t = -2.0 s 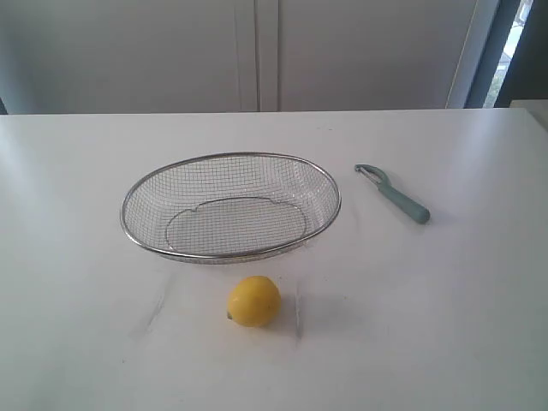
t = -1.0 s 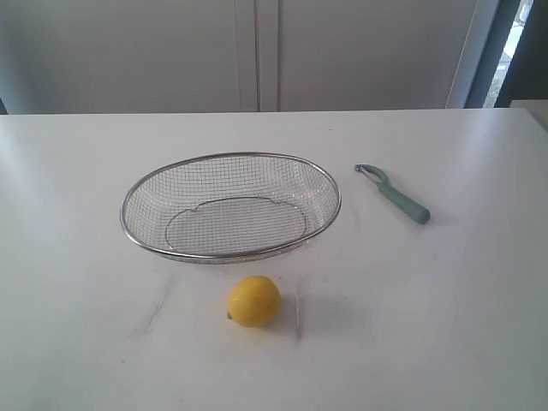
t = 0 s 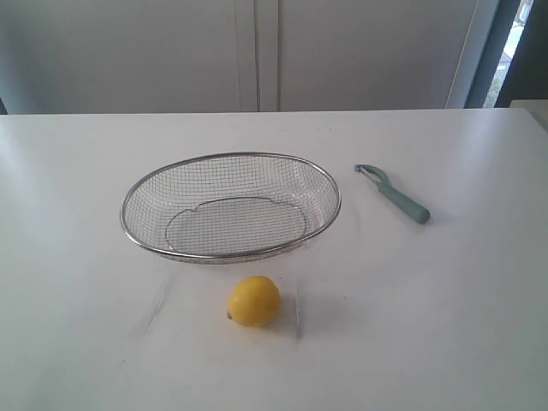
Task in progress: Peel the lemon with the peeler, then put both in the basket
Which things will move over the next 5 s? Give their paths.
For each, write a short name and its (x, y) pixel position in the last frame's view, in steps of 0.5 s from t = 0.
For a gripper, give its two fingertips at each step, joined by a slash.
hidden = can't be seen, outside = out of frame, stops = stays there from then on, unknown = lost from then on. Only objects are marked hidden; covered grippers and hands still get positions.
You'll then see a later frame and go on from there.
teal peeler: (395, 194) (395, 194) (395, 194) (395, 194) (395, 194) (395, 194) (395, 194) (395, 194) (399, 195) (419, 189) (423, 154)
robot's right gripper: outside outside outside (506, 150)/(506, 150) (451, 149)/(451, 149) (401, 169)/(412, 159) (391, 196)/(413, 173) (392, 207)/(412, 185) (390, 218)/(410, 199) (434, 220)/(446, 212) (421, 137)/(438, 132)

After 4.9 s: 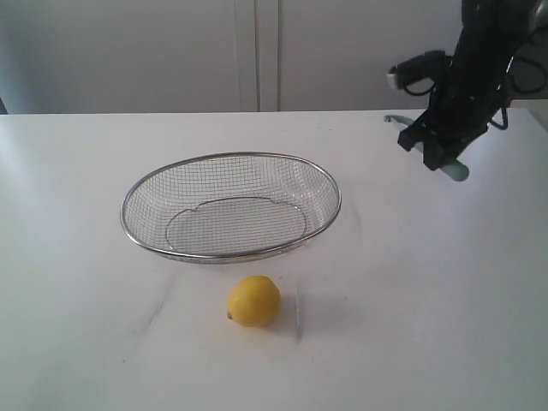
teal peeler: (428, 148) (401, 180) (380, 201) (373, 205) (371, 204) (370, 206) (369, 207) (369, 207) (369, 207) (368, 206) (367, 203)
robot's right gripper: (429, 164)/(445, 157) (417, 170)/(433, 164) (385, 240)/(399, 235) (370, 232)/(385, 229) (370, 232)/(384, 229) (368, 234)/(382, 231) (368, 236)/(382, 233) (368, 236)/(382, 233) (368, 236)/(382, 233) (368, 236)/(382, 233) (364, 229)/(379, 227)

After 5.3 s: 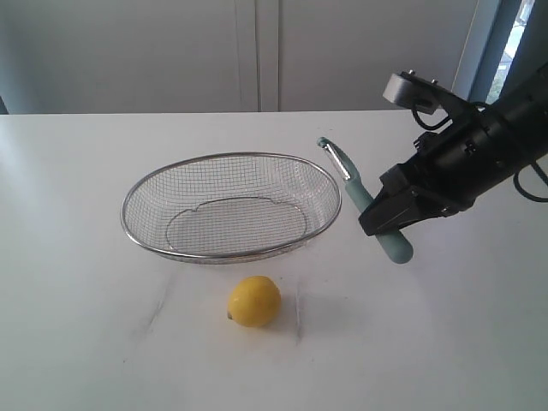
teal peeler: (366, 201) (365, 201) (365, 201) (373, 209) (395, 229) (395, 229) (395, 229) (394, 229) (390, 227) (387, 225) (386, 224)
robot's left gripper: outside outside outside (171, 300)/(173, 302) (281, 284)/(284, 286) (255, 274)/(314, 289) (242, 281)/(308, 292) (228, 286)/(308, 290) (229, 292)/(306, 291) (228, 298)/(303, 297) (226, 307)/(300, 308)
robot's right gripper: (363, 229)/(378, 227) (363, 229)/(378, 227) (363, 228)/(377, 227) (363, 233)/(377, 233) (390, 254)/(407, 254) (390, 254)/(408, 255) (390, 254)/(407, 254) (390, 254)/(407, 254) (383, 250)/(401, 251) stops

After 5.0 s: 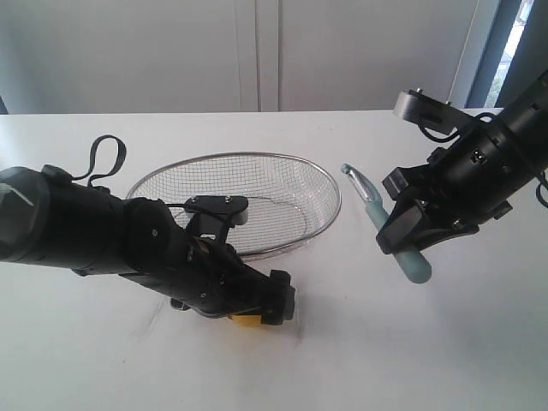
yellow lemon: (254, 301) (254, 301) (222, 279) (190, 257) (158, 235) (158, 251) (174, 237) (163, 216) (179, 217) (194, 220) (200, 223)
teal peeler: (386, 224) (383, 222) (370, 220) (357, 218) (344, 216) (277, 275) (245, 314) (251, 312) (247, 307) (243, 303) (246, 293)
robot's left gripper: (226, 307)/(300, 308) (227, 302)/(299, 303) (235, 312)/(288, 315) (203, 257)/(248, 297) (156, 203)/(181, 272) (163, 210)/(173, 289) (174, 203)/(200, 272) (147, 195)/(195, 228) (145, 203)/(199, 211) (171, 208)/(224, 223) (181, 211)/(234, 231)
robot's right gripper: (381, 248)/(398, 250) (377, 246)/(395, 248) (377, 245)/(395, 248) (377, 245)/(395, 248) (336, 236)/(350, 242) (269, 301)/(285, 303) (236, 339)/(252, 337) (247, 340)/(264, 337) (239, 329)/(257, 328) (235, 326)/(253, 326) (231, 322)/(249, 323)

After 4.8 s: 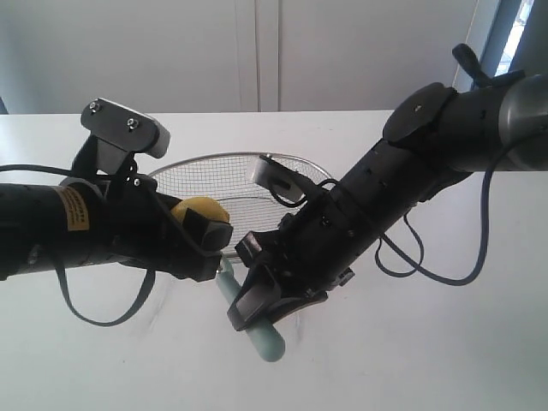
teal peeler: (241, 301) (254, 281) (302, 185) (267, 259) (243, 296) (250, 279) (272, 237) (312, 191) (308, 235) (271, 273) (251, 290)
robot's right gripper: (231, 323)/(249, 324) (244, 301)/(262, 304) (292, 213)/(307, 218) (275, 296)/(291, 300) (230, 314)/(246, 317) (244, 299)/(259, 303) (264, 257)/(279, 263) (305, 215)/(319, 221) (301, 257)/(315, 264) (249, 317)/(264, 320) (240, 315)/(256, 320)

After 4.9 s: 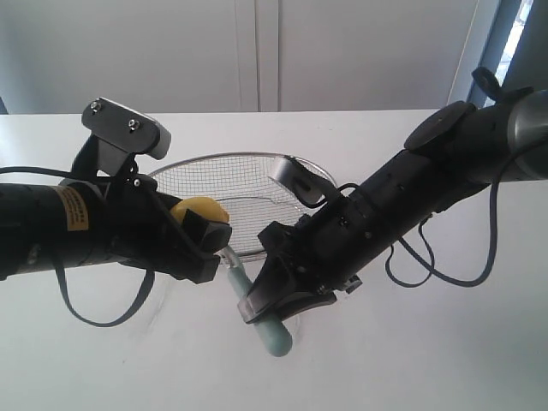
teal peeler: (249, 296) (260, 265) (271, 234) (303, 217) (320, 224) (299, 255) (269, 273) (245, 285) (245, 279) (245, 279) (253, 243)
robot's right gripper: (240, 316)/(256, 320) (242, 306)/(257, 310) (258, 263)/(273, 268) (296, 218)/(310, 225) (316, 256)/(331, 262) (266, 293)/(282, 298) (237, 321)/(254, 324) (237, 301)/(253, 307) (233, 299)/(249, 305) (233, 297)/(249, 303) (241, 263)/(256, 269)

